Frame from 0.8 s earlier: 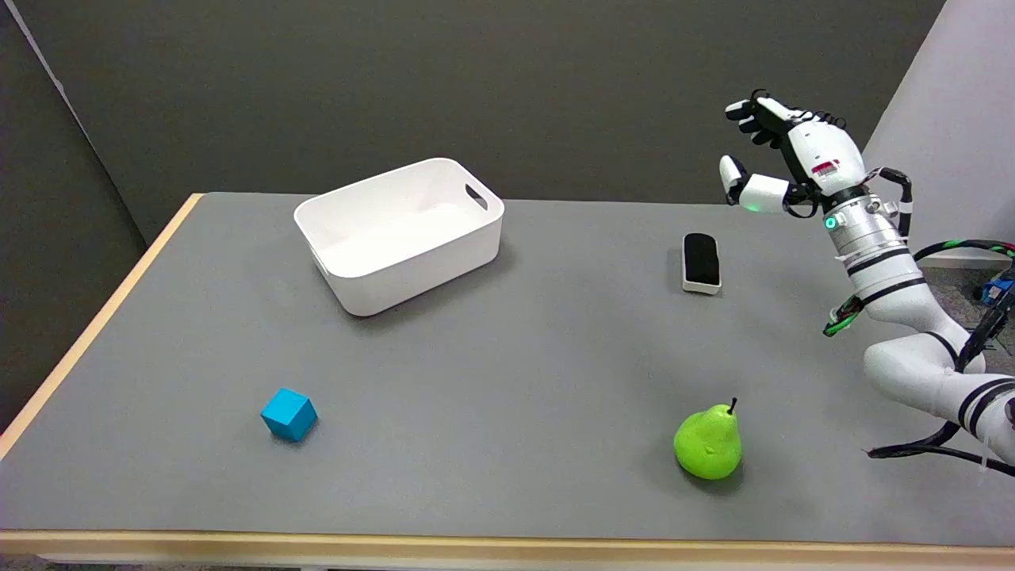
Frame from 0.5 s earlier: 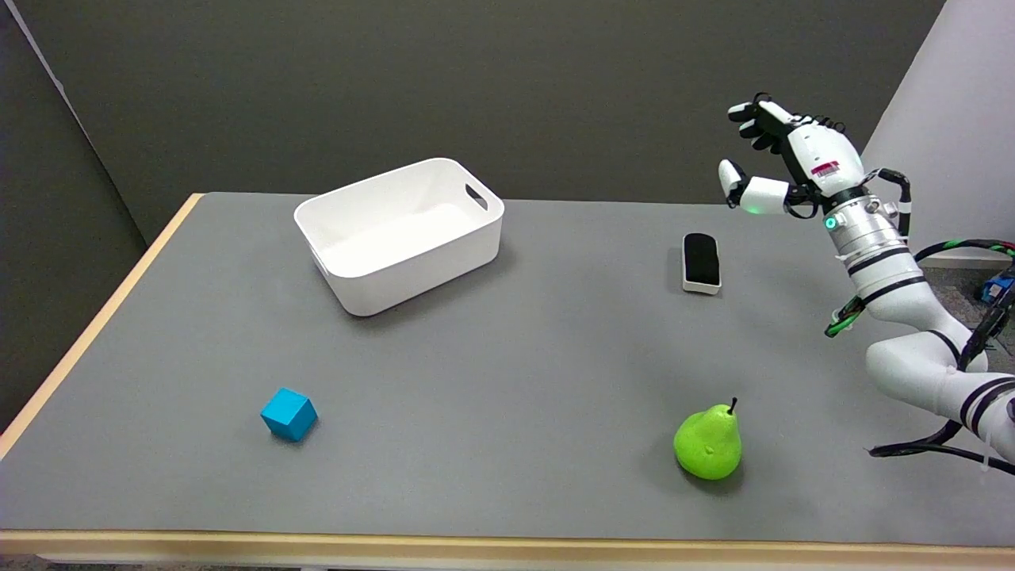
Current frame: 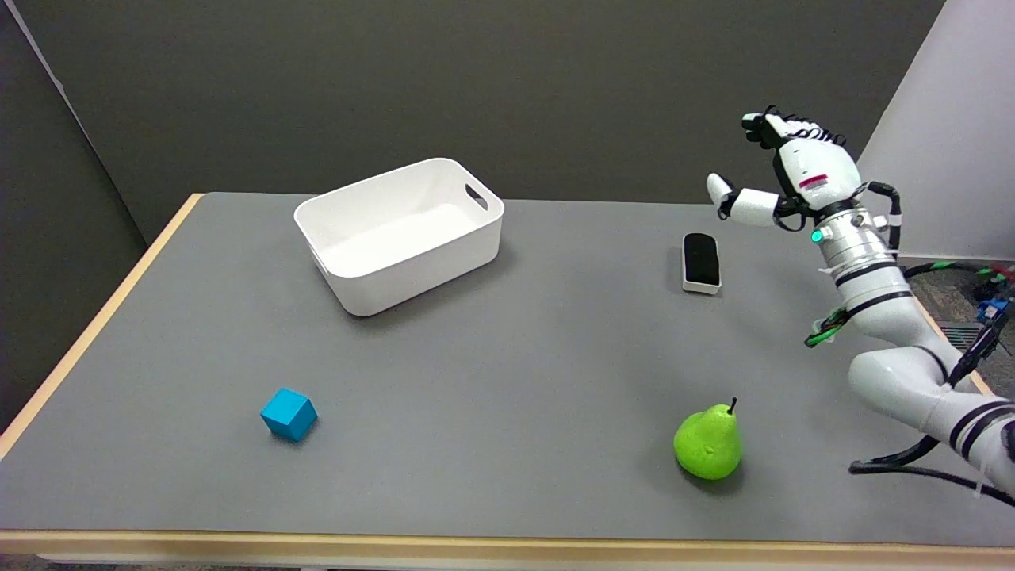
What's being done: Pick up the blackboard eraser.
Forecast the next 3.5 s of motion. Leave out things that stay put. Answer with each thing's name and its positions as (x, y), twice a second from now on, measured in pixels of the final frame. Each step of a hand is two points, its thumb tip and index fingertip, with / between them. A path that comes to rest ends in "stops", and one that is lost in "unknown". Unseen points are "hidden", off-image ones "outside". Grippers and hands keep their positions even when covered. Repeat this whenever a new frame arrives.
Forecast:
white five-fingered robot hand: (712, 176)/(745, 121) (686, 192)/(739, 140) (675, 211)/(739, 170) (674, 234)/(744, 207) (671, 246)/(738, 224) (673, 254)/(727, 234) (677, 260)/(717, 243) (680, 262)/(715, 247)

